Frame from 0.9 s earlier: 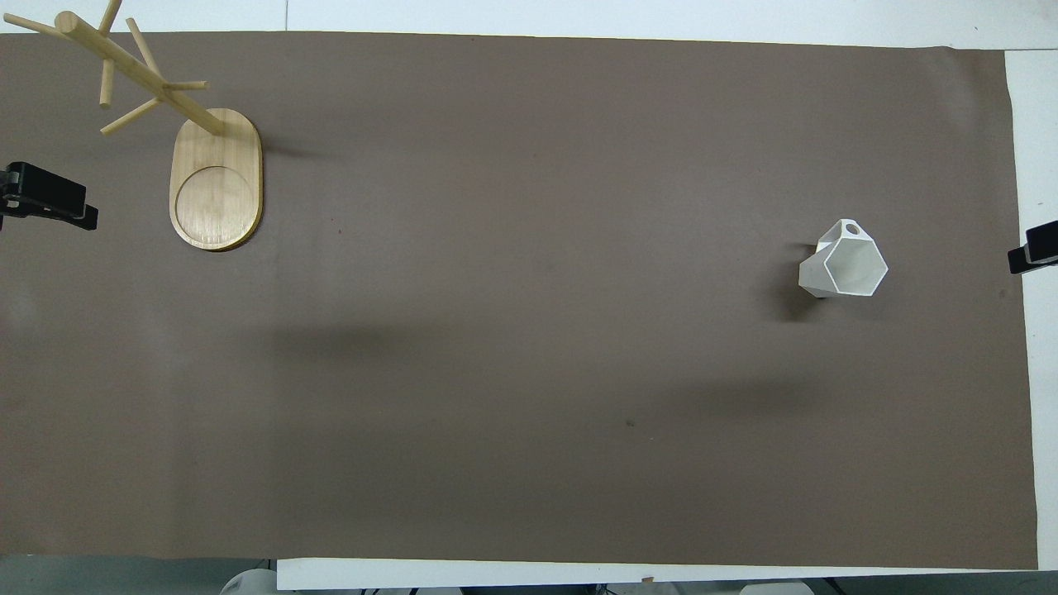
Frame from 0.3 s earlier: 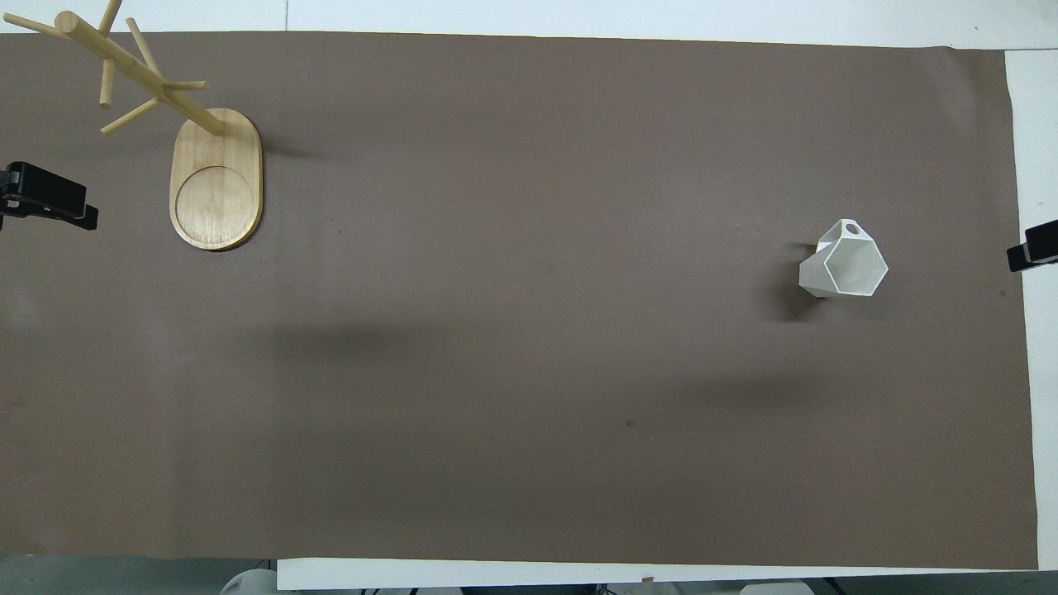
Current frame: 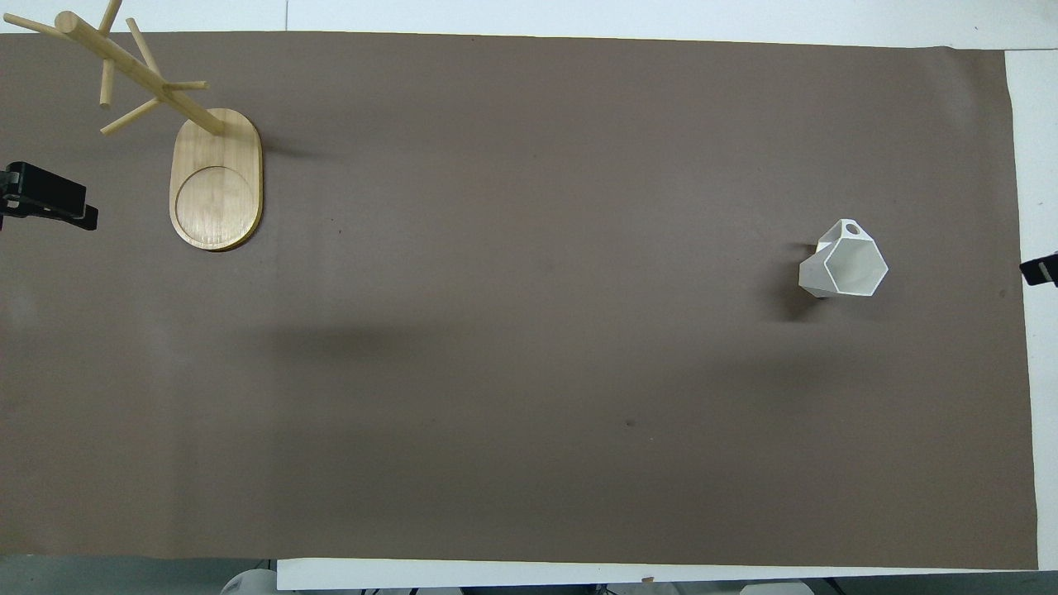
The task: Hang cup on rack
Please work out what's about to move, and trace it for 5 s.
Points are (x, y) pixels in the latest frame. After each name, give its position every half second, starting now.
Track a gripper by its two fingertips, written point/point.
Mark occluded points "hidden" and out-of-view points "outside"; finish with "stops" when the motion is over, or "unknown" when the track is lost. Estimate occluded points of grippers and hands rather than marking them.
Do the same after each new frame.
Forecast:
white hexagonal cup: (843, 261) (843, 261) (843, 261) (843, 261) (843, 261) (843, 261) (842, 263) (841, 264) (828, 263) (738, 202) (601, 182)
robot's right gripper: outside/(1032, 273) outside (981, 237)/(983, 297) (899, 257)/(898, 317) (859, 243)/(857, 302) (837, 246)/(835, 304) (827, 251)/(826, 309) (816, 248)/(815, 306) (793, 255)/(795, 302) (711, 193)/(713, 244) (568, 174)/(562, 224)

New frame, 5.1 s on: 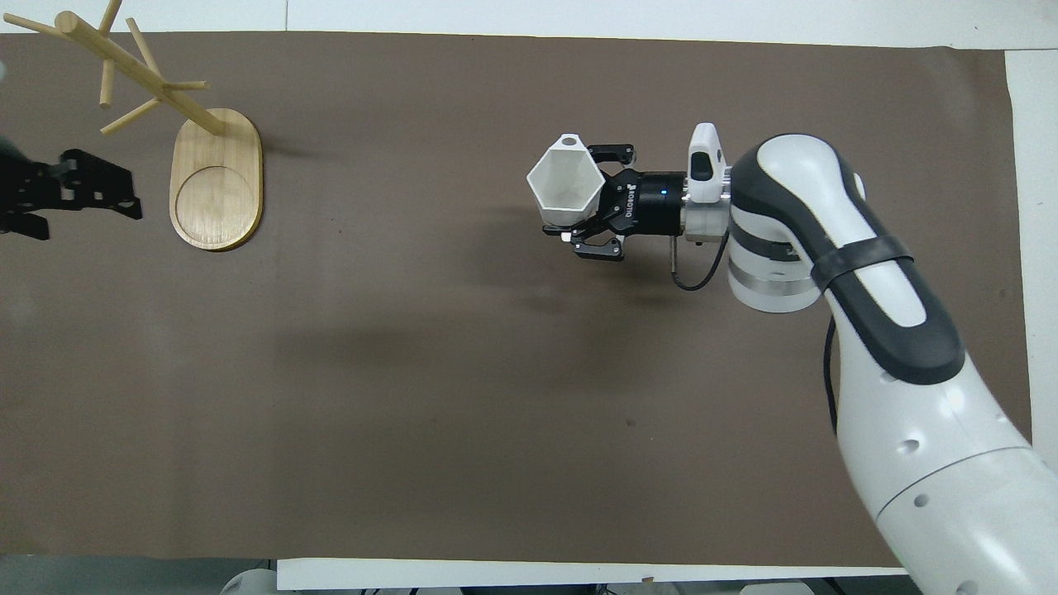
white hexagonal cup: (565, 180) (487, 197) (467, 199) (460, 201) (448, 197) (393, 161) (274, 117) (256, 117) (239, 108) (210, 112) (209, 99)
robot's left gripper: (149, 206)/(62, 227) (346, 202)/(263, 221) (442, 207)/(371, 231) (436, 214)/(407, 224) (423, 219)/(420, 220) (357, 175)/(355, 177) (238, 143)/(236, 145) (230, 144)/(228, 146) (209, 132)/(208, 134) (177, 138)/(176, 140) (185, 141)/(157, 171)
robot's right gripper: (540, 177)/(533, 227) (481, 191)/(469, 242) (462, 191)/(446, 243) (455, 193)/(438, 245) (452, 195)/(435, 247) (493, 164)/(473, 236) (737, 176)/(740, 248) (914, 203)/(901, 274) (1046, 272)/(992, 318) outside/(1010, 304) outside/(994, 280)

